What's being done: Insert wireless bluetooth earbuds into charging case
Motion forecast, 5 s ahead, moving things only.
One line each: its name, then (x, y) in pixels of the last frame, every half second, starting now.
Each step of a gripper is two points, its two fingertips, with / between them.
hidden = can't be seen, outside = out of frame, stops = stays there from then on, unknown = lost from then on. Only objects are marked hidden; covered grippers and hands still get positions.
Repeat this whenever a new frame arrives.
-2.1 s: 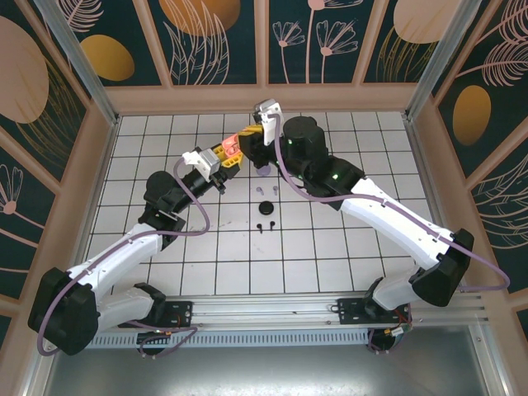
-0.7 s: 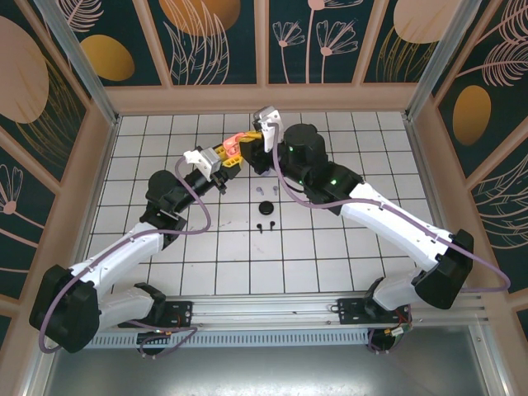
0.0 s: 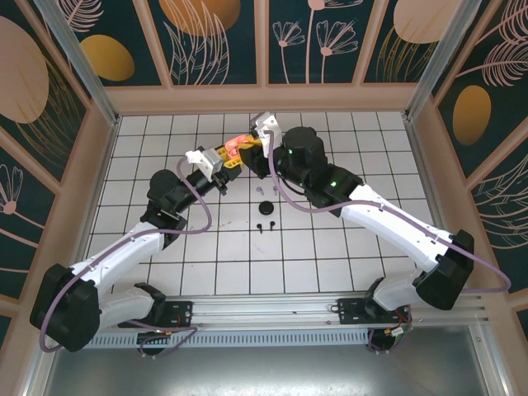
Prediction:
pink charging case: (237, 147) (238, 146) (240, 146) (241, 145) (243, 146) (251, 155) (254, 159) (246, 156) (238, 163) (233, 168) (231, 167)
pink earbud: (238, 146) (240, 146) (242, 146) (244, 146) (247, 147) (254, 155) (257, 160) hidden hidden hidden hidden
robot's left gripper: (239, 148)/(243, 153) (239, 148)/(244, 153) (241, 147)/(246, 153) (241, 146)/(246, 151) (242, 145)/(247, 150) (253, 156)/(257, 162) (257, 161)/(261, 166) (249, 156)/(253, 158) (242, 165)/(246, 165) (230, 170)/(235, 168) (217, 166)/(228, 163)
robot's right gripper: (240, 144)/(246, 139) (239, 146)/(248, 138) (240, 151)/(251, 141) (243, 159)/(259, 144) (257, 122)/(273, 112) (246, 116)/(247, 116) (262, 152)/(263, 152) (303, 168)/(312, 169) (301, 183)/(314, 185) (283, 185)/(300, 187) (276, 179)/(297, 182)

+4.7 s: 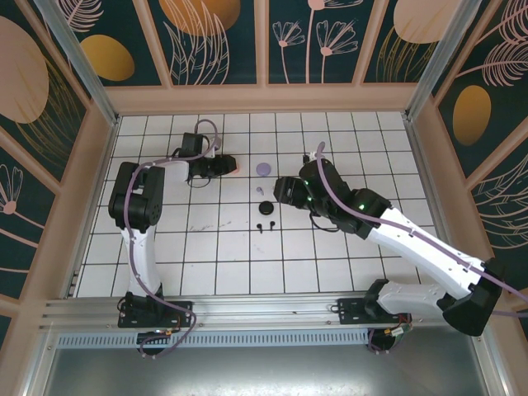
round black charging case: (266, 208) (266, 208) (266, 208) (266, 208) (266, 208) (266, 208) (266, 208) (266, 208) (265, 206) (257, 172) (250, 139)
robot's left gripper: (227, 168)/(236, 165) (203, 165)/(215, 161) (179, 133)/(196, 130) (163, 135)/(187, 131) (145, 145)/(168, 135) (156, 154)/(175, 141) (162, 152)/(181, 141) (171, 154)/(190, 143) (182, 150)/(199, 144) (218, 167)/(231, 169) (230, 161)/(238, 165)
robot's right gripper: (278, 185)/(298, 187) (277, 181)/(299, 183) (271, 190)/(293, 190) (267, 203)/(287, 201) (258, 201)/(277, 199) (256, 205)/(274, 202) (258, 206)/(274, 203) (258, 207)/(273, 205) (257, 203)/(269, 202) (259, 141)/(272, 145) (248, 135)/(259, 142)

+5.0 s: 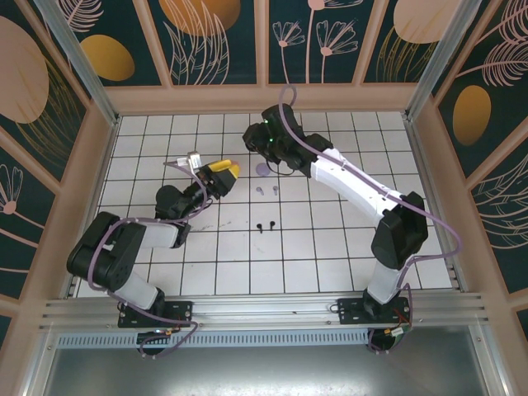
round black charging case: (250, 139) (246, 142) (242, 144) (239, 147) (239, 145) (246, 149) (252, 153) (254, 156) stops
robot's left gripper: (231, 161)/(238, 165) (237, 156)/(241, 158) (241, 152)/(244, 153) (242, 149)/(244, 150) (243, 148)/(244, 149) (248, 153)/(250, 154) (256, 161)/(258, 163) (258, 164)/(259, 166) (257, 164)/(257, 165) stops
robot's right gripper: (248, 135)/(259, 142) (239, 139)/(250, 147) (236, 140)/(247, 148) (236, 140)/(246, 148) (236, 138)/(248, 147) (263, 120)/(279, 130) (267, 165)/(282, 160) (262, 161)/(274, 155) (270, 155)/(279, 152) (278, 161)/(285, 157) (267, 160)/(272, 157)

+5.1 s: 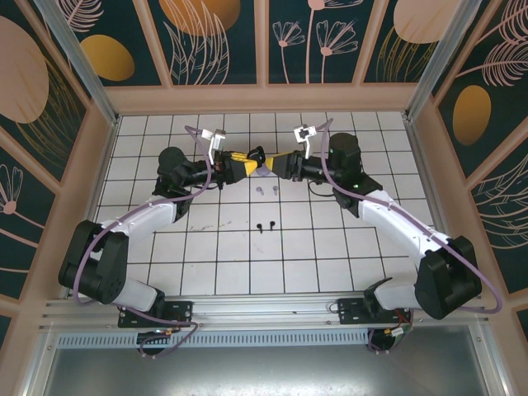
round black charging case: (257, 157) (256, 156) (255, 156) (254, 154) (267, 133) (270, 149) (270, 159) (267, 161) (264, 163) (262, 162) (248, 151)
robot's left gripper: (256, 160)/(256, 162) (256, 160)/(256, 162) (256, 160)/(256, 162) (255, 158)/(256, 161) (251, 150)/(259, 161) (257, 160)/(262, 172) (260, 164)/(262, 175) (262, 165)/(263, 172) (263, 166)/(264, 171) (264, 165)/(264, 168) (251, 154)/(252, 157)
robot's right gripper: (266, 160)/(271, 157) (262, 156)/(266, 154) (261, 155)/(263, 154) (260, 154)/(261, 154) (274, 132)/(274, 132) (284, 144)/(285, 144) (277, 156)/(277, 156) (269, 159)/(269, 159) (269, 159)/(269, 158) (270, 156)/(270, 156) (272, 156)/(285, 146)

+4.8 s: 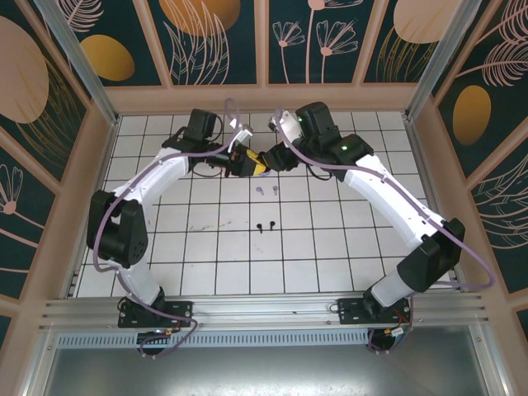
round black charging case: (262, 161) (225, 137) (206, 126) (200, 125) (199, 125) (199, 126) (199, 127) (204, 133) (212, 144) (226, 151) (238, 147)
robot's left gripper: (264, 165)/(264, 167) (226, 134)/(230, 137) (203, 125)/(207, 127) (201, 127)/(206, 129) (201, 127)/(205, 129) (201, 127)/(205, 129) (201, 128)/(206, 131) (203, 129)/(207, 132) (209, 141)/(214, 145) (228, 155)/(233, 160) (240, 144)/(244, 149)
robot's right gripper: (267, 154)/(278, 144) (266, 189)/(279, 183) (250, 219)/(263, 216) (252, 226)/(263, 223) (253, 228)/(262, 225) (255, 227)/(262, 224) (255, 226)/(260, 224) (256, 224)/(259, 223) (255, 170)/(258, 170) (265, 110)/(268, 110) (255, 120)/(258, 118)

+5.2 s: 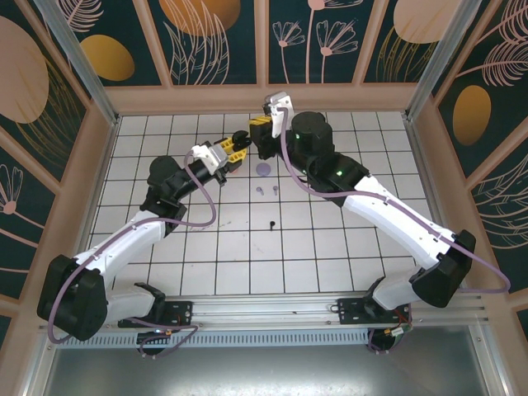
round black charging case: (241, 142) (241, 143) (242, 141) (241, 141) (241, 142) (240, 142) (238, 142) (237, 143) (230, 143) (226, 145) (224, 146)
black earbud: hidden (243, 139) (241, 139) (240, 141) (239, 142) (237, 144) (236, 145) (235, 146) (228, 146) (224, 149) (222, 149)
robot's left gripper: (241, 142)/(245, 147) (242, 143)/(246, 148) (243, 142)/(247, 148) (243, 141)/(247, 147) (243, 142)/(247, 148) (241, 142)/(245, 148) (241, 141)/(245, 146) (239, 144)/(243, 149) (232, 144)/(237, 148) (227, 145)/(232, 149) (225, 146)/(230, 150)
robot's right gripper: (251, 121)/(254, 119) (247, 130)/(250, 128) (246, 133)/(249, 131) (244, 134)/(247, 133) (244, 136)/(245, 135) (238, 139)/(239, 138) (226, 142)/(245, 132) (261, 116)/(285, 114) (279, 169)/(298, 174) (270, 217)/(283, 220) (263, 219)/(274, 220)

